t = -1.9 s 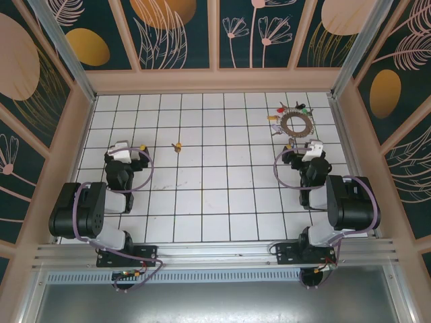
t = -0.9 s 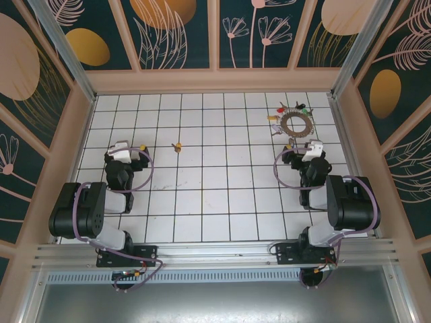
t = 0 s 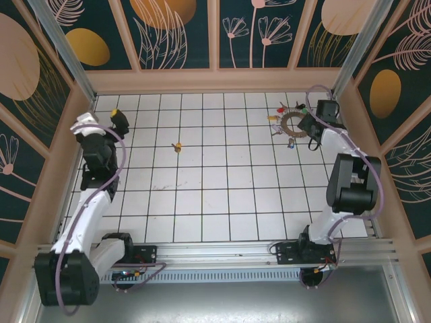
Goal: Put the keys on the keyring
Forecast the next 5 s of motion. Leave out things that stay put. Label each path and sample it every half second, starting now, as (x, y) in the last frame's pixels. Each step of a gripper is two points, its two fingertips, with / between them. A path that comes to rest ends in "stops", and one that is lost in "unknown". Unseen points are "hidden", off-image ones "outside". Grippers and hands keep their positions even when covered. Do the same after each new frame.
large metal keyring disc with tagged keys: (296, 124) (296, 124) (296, 123) (290, 124) (283, 125) (275, 127) (265, 130) (256, 132) (251, 134) stops
robot's left gripper: (89, 124)/(113, 112) (115, 134)/(138, 127) (124, 141)/(146, 135) (125, 142)/(146, 135) (125, 143)/(146, 136) (123, 145)/(144, 137) (130, 142)/(150, 136) (132, 141)/(152, 136) (133, 141)/(152, 136) (136, 141)/(150, 137) (137, 141)/(150, 137)
robot's right gripper: (306, 124)/(319, 134) (301, 128)/(312, 133) (302, 130)/(310, 133) (304, 131)/(310, 133) (299, 135)/(302, 136) (242, 144)/(248, 147) (251, 134)/(258, 136) (251, 141)/(256, 141) (248, 141)/(254, 140) (248, 143)/(252, 142) (248, 147)/(251, 146)

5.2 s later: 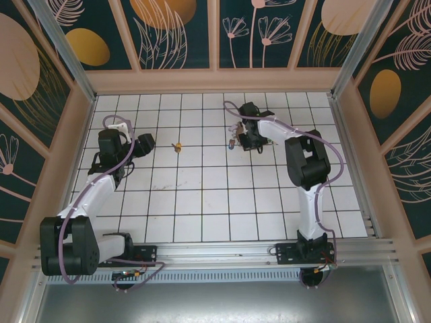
large metal keyring disc with tagged keys: (251, 134) (249, 134) (239, 137) (218, 143) (213, 152) (207, 161) (204, 164) stops
robot's left gripper: (137, 141)/(150, 137) (138, 141)/(152, 137) (165, 144)/(178, 153) (192, 160)/(197, 174) (203, 159)/(205, 168) (201, 158)/(204, 165) (197, 159)/(199, 164) (194, 155)/(196, 160) (196, 155)/(197, 159) (194, 152)/(196, 157) (196, 152)/(196, 152)
robot's right gripper: (250, 147)/(252, 146) (249, 144)/(249, 144) (235, 148)/(235, 148) (215, 151)/(216, 151) (213, 149)/(213, 149) (205, 154)/(206, 154) (203, 157)/(203, 157) (198, 156)/(198, 156) (198, 156)/(198, 156) (198, 155)/(198, 155) (198, 152)/(198, 152)

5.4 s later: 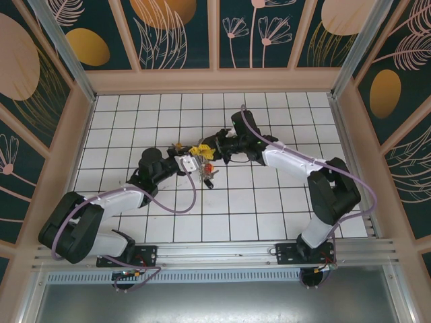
large metal keyring disc with tagged keys: (203, 161) (204, 162) (204, 167) (199, 181) (191, 184) stops
robot's left gripper: (198, 149)/(198, 150) (200, 150)/(200, 150) (203, 152)/(203, 152) (206, 150)/(206, 150) (154, 127)/(164, 130) (134, 156)/(148, 148) (134, 161)/(147, 152) (135, 165)/(148, 156) stops
robot's right gripper: (199, 148)/(201, 153) (209, 141)/(214, 151) (226, 140)/(234, 133) (219, 155)/(221, 145) (204, 183)/(204, 173) (182, 190)/(179, 181) (180, 198)/(177, 191) (179, 198)/(177, 192) (180, 198)/(178, 192) (180, 195)/(178, 190) (179, 194)/(177, 190)

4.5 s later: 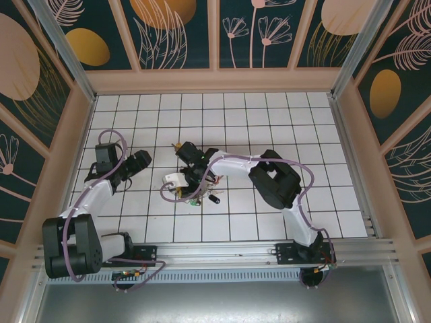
large metal keyring disc with tagged keys: (191, 184) (191, 184) (191, 184) (191, 184) (191, 184) (197, 182) (199, 175) (198, 173) stops
robot's left gripper: (135, 166)/(148, 157) (136, 166)/(148, 158) (136, 165)/(148, 157) (140, 171)/(151, 162) (140, 171)/(151, 162) (141, 164)/(152, 157) (159, 145)/(168, 151) (188, 156)/(191, 170) (194, 159)/(196, 167) (195, 164)/(195, 164) (192, 162)/(192, 163)
robot's right gripper: (180, 195)/(178, 190) (179, 193)/(177, 190) (179, 194)/(177, 189) (177, 197)/(175, 193) (178, 196)/(176, 192) (180, 193)/(180, 193) (193, 173)/(193, 172) (199, 158)/(199, 158) (197, 163)/(197, 163) (198, 164)/(198, 164) (199, 167)/(199, 162)

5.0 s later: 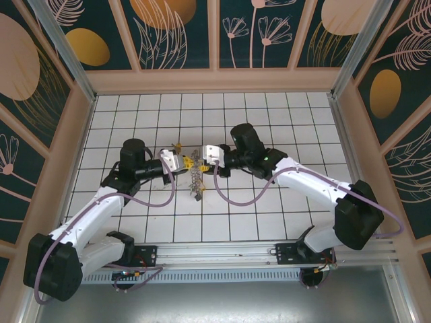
large metal keyring disc with tagged keys: (196, 173) (198, 174) (207, 175) (217, 176) (219, 173) (220, 170) (222, 169) (224, 168) (221, 169) (224, 169) (227, 171)
key with yellow tag: (177, 147) (177, 147) hidden hidden hidden (177, 147) hidden hidden (190, 119) (189, 154) (193, 171)
robot's left gripper: (192, 163)/(192, 163) (194, 165)/(194, 165) (191, 153)/(196, 175) (173, 126)/(192, 138) (164, 152)/(177, 152) (172, 154)/(182, 150) (174, 155)/(178, 153) (176, 153)/(176, 153) (185, 129)/(185, 129) (182, 164)/(182, 165) (182, 182)/(182, 182)
robot's right gripper: (199, 168)/(199, 162) (198, 167)/(198, 162) (202, 167)/(202, 166) (218, 163)/(218, 163) (226, 155)/(227, 155) (226, 156)/(226, 155) (225, 156)/(225, 156) (225, 158)/(225, 158) (223, 161)/(223, 161) (226, 159)/(227, 159) (230, 164)/(230, 164)

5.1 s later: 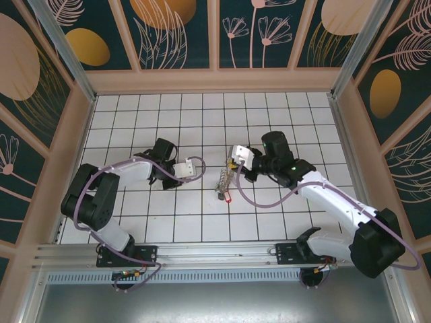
robot's left gripper: (182, 180)/(182, 181) (178, 177)/(179, 185) (180, 159)/(181, 167) (185, 166)/(184, 175) (184, 172)/(183, 181) (185, 175)/(184, 181) (181, 175)/(181, 178) (185, 171)/(183, 178) (185, 174)/(184, 181) stops

